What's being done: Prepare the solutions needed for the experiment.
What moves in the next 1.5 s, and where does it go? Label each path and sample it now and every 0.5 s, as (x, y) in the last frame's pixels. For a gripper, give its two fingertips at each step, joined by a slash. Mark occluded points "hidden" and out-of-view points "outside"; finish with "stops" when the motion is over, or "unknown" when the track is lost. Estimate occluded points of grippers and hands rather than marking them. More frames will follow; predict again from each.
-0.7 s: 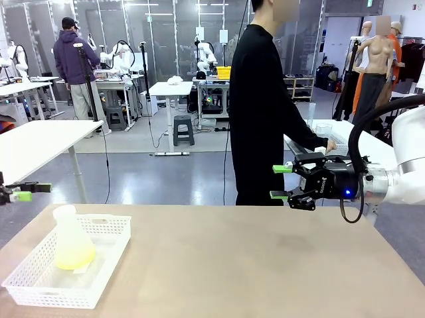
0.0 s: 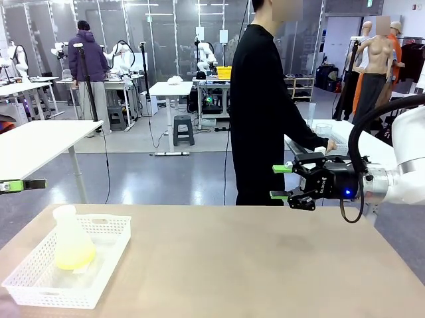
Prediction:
robot's left gripper: (24, 186)/(46, 183) (19, 177)/(45, 189) (25, 180)/(45, 208) (29, 179)/(48, 210)

